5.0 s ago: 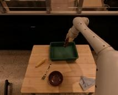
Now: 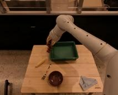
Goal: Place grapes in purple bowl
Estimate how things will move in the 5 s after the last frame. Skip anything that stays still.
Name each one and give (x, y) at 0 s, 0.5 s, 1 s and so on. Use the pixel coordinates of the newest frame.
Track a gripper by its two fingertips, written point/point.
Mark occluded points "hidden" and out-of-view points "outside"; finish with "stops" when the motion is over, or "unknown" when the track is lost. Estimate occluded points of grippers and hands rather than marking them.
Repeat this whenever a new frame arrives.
bunch of dark red grapes: (49, 47) (50, 49) (50, 52) (50, 54) (51, 57) (51, 60) (51, 62) (52, 65) (52, 67) (52, 70) (53, 72)
robot's right gripper: (49, 43)/(48, 42) (47, 45)/(46, 44) (46, 46)/(45, 46) (45, 48)/(45, 48) (45, 51)/(44, 50) (45, 53)/(44, 53) (46, 57)/(45, 56) (47, 61)/(47, 60) (49, 66)/(48, 65) (50, 68)/(49, 68) (51, 70)/(50, 69)

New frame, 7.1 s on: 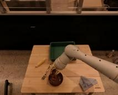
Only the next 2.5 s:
robot's right gripper: (52, 73)/(50, 71) (52, 73)/(51, 72) (52, 73)/(51, 73) (53, 74)/(52, 73) (57, 77)/(49, 71) (59, 78)/(47, 69)

